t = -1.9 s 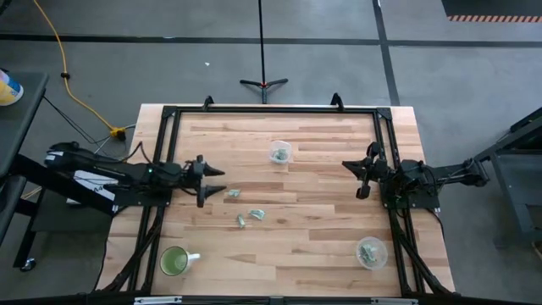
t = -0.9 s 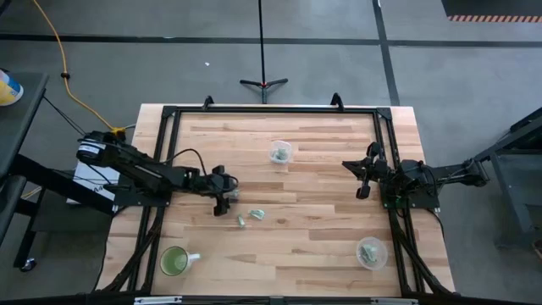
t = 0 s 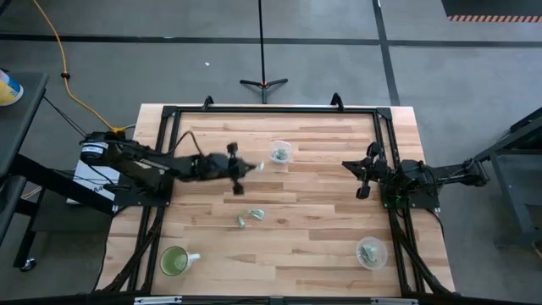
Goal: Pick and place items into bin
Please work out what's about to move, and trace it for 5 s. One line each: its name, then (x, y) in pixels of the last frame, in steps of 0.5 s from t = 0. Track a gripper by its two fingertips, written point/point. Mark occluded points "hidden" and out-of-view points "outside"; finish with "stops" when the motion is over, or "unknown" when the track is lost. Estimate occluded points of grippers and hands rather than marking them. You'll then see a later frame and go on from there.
small green wrapped candy: (258, 167) (280, 152) (280, 154) (280, 154) (280, 154) (280, 154) hidden hidden hidden (280, 154) (280, 154)
small green wrapped candy: (257, 214) (257, 214) (257, 214) (257, 214) (257, 214) hidden hidden hidden hidden (279, 154) (279, 154)
robot's left gripper: (257, 166)/(257, 168) (277, 152)/(277, 153) (279, 150)/(279, 157) (259, 200)/(254, 209) (259, 207)/(254, 218) (260, 206)/(257, 213) (276, 176)/(276, 178) (280, 150)/(279, 153) (280, 145)/(279, 154) (248, 183)/(246, 195) (243, 205)/(239, 218)

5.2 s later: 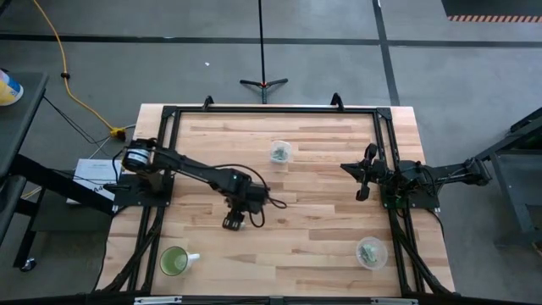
small green wrapped candy: (240, 221) (240, 222) hidden hidden hidden (280, 152) stops
robot's left gripper: (243, 208)/(239, 220) (241, 213)/(237, 224) (239, 210)/(239, 212) (277, 156)/(276, 158) (279, 142)/(279, 148) (273, 157)/(273, 162) (228, 164)/(229, 165) (212, 170)/(212, 172) stops

